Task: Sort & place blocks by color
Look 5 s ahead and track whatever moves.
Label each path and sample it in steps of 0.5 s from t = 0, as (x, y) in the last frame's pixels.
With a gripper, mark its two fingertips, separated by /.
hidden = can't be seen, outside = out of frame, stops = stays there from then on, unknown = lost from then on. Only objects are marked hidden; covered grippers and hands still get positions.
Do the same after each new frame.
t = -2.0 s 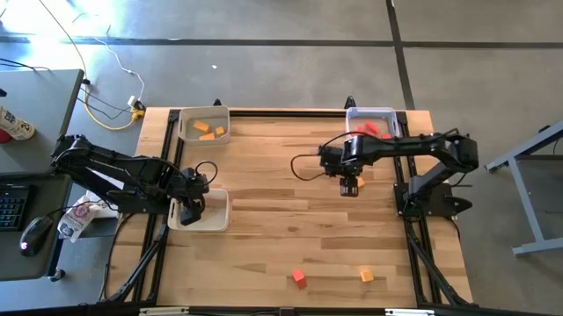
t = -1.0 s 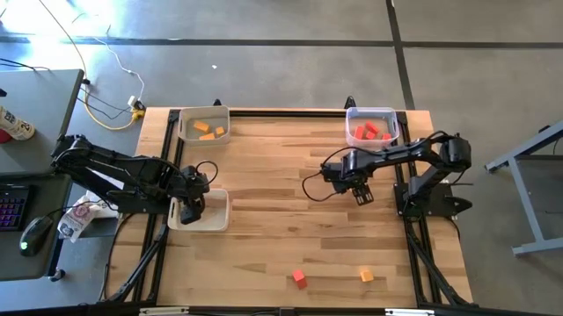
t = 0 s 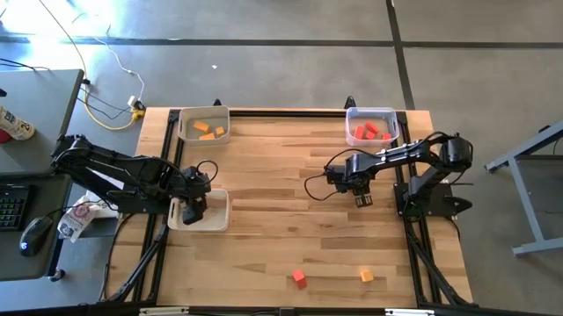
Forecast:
orange block: hidden hidden (295, 187) (286, 192) (284, 202) (284, 208) (282, 211) (281, 211) (281, 211) hidden hidden
robot's left gripper: (206, 197)/(207, 208) (217, 199)/(217, 210) (236, 194)/(234, 207) (249, 193)/(246, 206) (266, 197)/(262, 211) (276, 203)/(271, 216) (284, 208)/(279, 221) (288, 212)/(283, 222) (286, 220)/(284, 223) (279, 218)/(278, 220) (260, 187)/(260, 189)
robot's right gripper: (360, 188)/(359, 183) (334, 190)/(334, 185) (302, 194)/(301, 189) (291, 203)/(290, 198) (290, 213)/(288, 208) (291, 217)/(288, 212) (290, 222)/(287, 217) (289, 222)/(286, 217) (290, 223)/(287, 218) (286, 220)/(283, 211) (290, 226)/(287, 216)

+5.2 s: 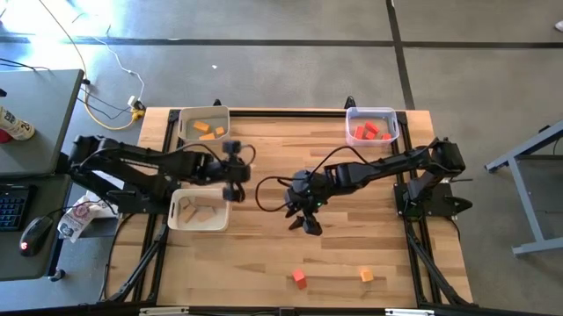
robot's left gripper: (250, 168)/(250, 170) (226, 127)/(227, 129) (211, 119)/(212, 121) (207, 116)/(209, 118) (212, 120)/(213, 122) (210, 120)/(214, 123) (207, 122)/(213, 128) (219, 136)/(224, 143) (234, 160)/(237, 169) (235, 172)/(237, 181) (230, 171)/(232, 180)
robot's right gripper: (290, 228)/(287, 218) (290, 230)/(288, 220) (290, 231)/(288, 220) (288, 229)/(287, 218) (288, 229)/(287, 218) (289, 233)/(288, 222) (293, 243)/(290, 232) (302, 264)/(298, 252) (298, 276)/(296, 264) (292, 271)/(292, 259) (295, 273)/(299, 263)

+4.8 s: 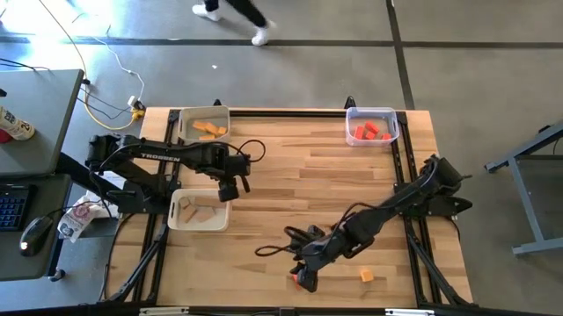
robot's left gripper: (230, 172)/(232, 180) (231, 170)/(233, 179) (232, 170)/(234, 178) (234, 169)/(236, 178) (234, 169)/(236, 178) (234, 170)/(236, 179) (240, 172)/(242, 180) (242, 176)/(245, 185) (246, 186)/(247, 195) stops
robot's right gripper: (292, 272)/(295, 260) (294, 278)/(301, 269) (297, 281)/(305, 274) (296, 283)/(304, 275) (297, 284)/(304, 277) (301, 280)/(305, 275) (304, 253)/(308, 247) (327, 207)/(331, 202) (332, 168)/(335, 163) (356, 143)/(360, 138) (363, 130)/(369, 127)

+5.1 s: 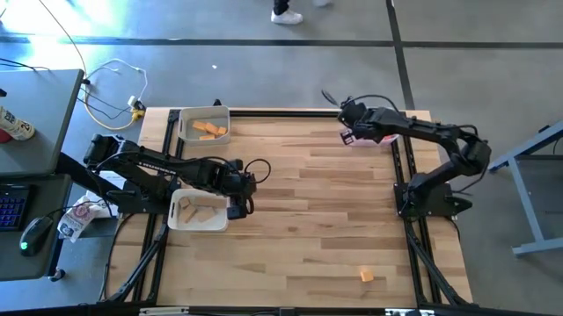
robot's left gripper: (248, 188)/(248, 197) (248, 188)/(248, 197) (248, 188)/(249, 197) (248, 188)/(249, 197) (250, 188)/(251, 197) (251, 188)/(252, 197) (251, 188)/(252, 197) (251, 188)/(252, 197) (251, 188)/(252, 197) (255, 188)/(256, 197) (259, 188)/(260, 197)
robot's right gripper: (361, 128)/(367, 125) (354, 122)/(360, 120) (348, 125)/(358, 123) (349, 139)/(358, 134) (348, 163)/(358, 158) (352, 205)/(359, 197) (357, 233)/(368, 229) (367, 251)/(378, 249) (360, 267)/(372, 265) (361, 277)/(373, 274) (363, 275)/(375, 272)

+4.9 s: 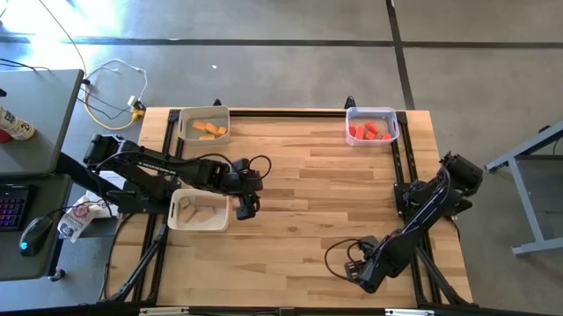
orange cube: hidden hidden hidden (332, 232) (318, 223) (302, 217) (296, 214) (292, 205) (290, 198) (289, 193) (283, 180)
robot's left gripper: (259, 188)/(260, 197) (261, 187)/(262, 197) (270, 186)/(271, 195) (280, 186)/(280, 195) (289, 188)/(290, 194) (289, 204)/(287, 208) (288, 205)/(285, 210) (291, 199)/(289, 205) (292, 198)/(289, 204) (291, 197)/(289, 200) (288, 191)/(286, 194)
robot's right gripper: (363, 274)/(374, 272) (362, 276)/(372, 273) (358, 272)/(364, 270) (337, 248)/(341, 245) (317, 225)/(320, 220) (300, 221)/(301, 214) (296, 225)/(295, 217) (291, 212)/(292, 204) (288, 202)/(289, 195) (288, 199)/(289, 192) (287, 197)/(290, 182)

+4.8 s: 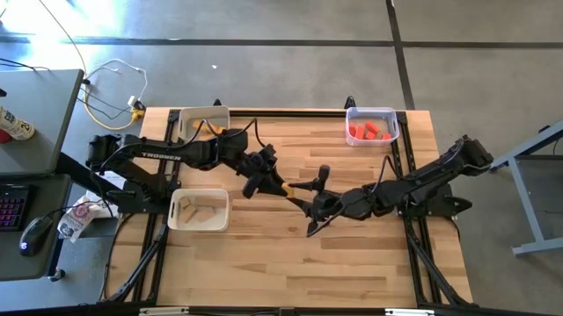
orange cube: (288, 190) (276, 165) (267, 146) hidden hidden hidden hidden hidden (218, 135) stops
robot's left gripper: (289, 189)/(288, 192) (284, 179)/(283, 182) (264, 142)/(267, 146) (228, 114)/(233, 117) (213, 117)/(218, 120) (213, 120)/(221, 126) (245, 134)/(249, 141) (245, 155)/(246, 164) (233, 167)/(231, 178) (225, 173)/(223, 184) (224, 175)/(222, 186)
robot's right gripper: (287, 198)/(289, 188) (289, 192)/(294, 177) (291, 194)/(296, 179) (293, 195)/(298, 180) (294, 195)/(298, 180) (294, 195)/(298, 180) (304, 175)/(310, 161) (316, 166)/(323, 155) (335, 166)/(343, 158) (348, 160)/(355, 151) (354, 164)/(359, 155)

